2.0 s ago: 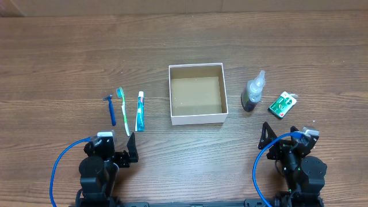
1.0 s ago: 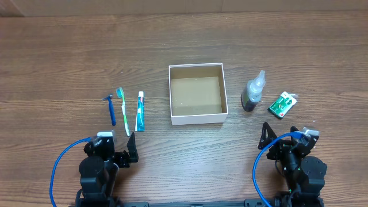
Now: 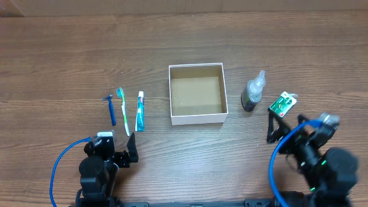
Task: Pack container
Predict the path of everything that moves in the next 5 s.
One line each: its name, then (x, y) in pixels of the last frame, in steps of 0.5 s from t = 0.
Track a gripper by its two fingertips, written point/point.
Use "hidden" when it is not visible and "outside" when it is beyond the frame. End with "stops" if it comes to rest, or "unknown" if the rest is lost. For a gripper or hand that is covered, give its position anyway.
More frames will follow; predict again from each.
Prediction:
clear pump bottle: (253, 93) (253, 93) (253, 93) (253, 85) (249, 80) (230, 83) (210, 86) (210, 85) (210, 85) (210, 85) hidden
green soap packet: (283, 105) (283, 105) (283, 105) (283, 105) (283, 105) hidden hidden hidden hidden (283, 106) (250, 106)
robot's right gripper: (274, 115)/(302, 119) (270, 72)/(298, 81) (252, 88)/(277, 92) (260, 89)/(270, 90) (249, 78)/(261, 78) (218, 77)/(229, 76) (217, 78)/(248, 76) (292, 90)/(319, 107) (281, 99)/(303, 114) (282, 106)/(295, 115) (260, 100)/(274, 105)

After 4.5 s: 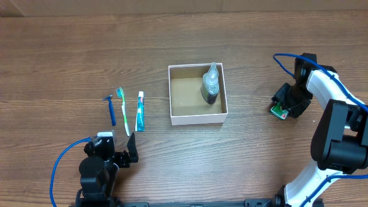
green soap packet: (283, 106) (250, 106) (216, 105) (188, 105) (187, 106) stops
blue razor: (110, 109) (110, 109) (110, 109) (110, 109) (110, 109) (110, 109) (110, 109) (110, 109) (109, 102) (187, 77) (188, 85)
robot's left gripper: (106, 128)/(135, 127) (106, 128)/(135, 127) (106, 128)/(135, 127) (106, 128)/(135, 127) (110, 117)/(138, 117) (93, 90)/(124, 85) (93, 103)/(118, 94) (107, 103)/(116, 100) (113, 92)/(113, 92) (191, 64)/(193, 64) (134, 72)/(160, 68)
robot's right gripper: (282, 106)/(295, 115) (260, 100)/(274, 105) (204, 101)/(215, 92) (200, 114)/(223, 99) (255, 83)/(285, 93) (284, 79)/(309, 97) stops

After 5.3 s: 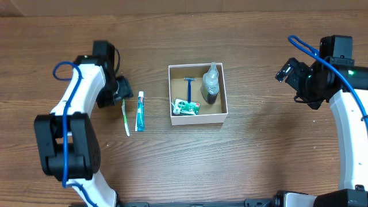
green toothbrush: (124, 110) (122, 114) (140, 88) (160, 86) (179, 93) stops
teal toothpaste tube: (140, 112) (140, 112) (140, 112) (140, 112) (140, 112) (142, 101) (145, 89) (170, 80) (190, 81) stops
robot's left gripper: (113, 95)/(131, 88) (124, 101)/(125, 101) (131, 76)/(131, 76) (181, 77)/(186, 77) (138, 73)/(160, 70) (136, 97)/(151, 98) (142, 97)/(144, 97) (173, 60)/(178, 61) (163, 70)/(179, 71) (74, 71)/(115, 61) (70, 73)/(112, 62)

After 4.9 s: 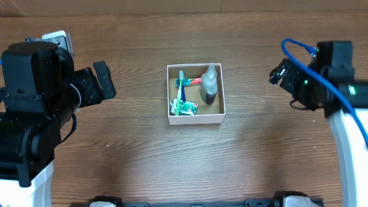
robot's left gripper: (69, 73)/(111, 62) (70, 73)/(112, 62) (70, 73)/(112, 62) (70, 73)/(112, 62) (70, 73)/(112, 62) (60, 75)/(102, 64) (79, 113)/(112, 107) (102, 130)/(130, 127) stops
robot's right gripper: (278, 78)/(305, 95) (308, 96)/(340, 111) (278, 128)/(303, 139) (275, 130)/(300, 141) (273, 135)/(297, 147) stops

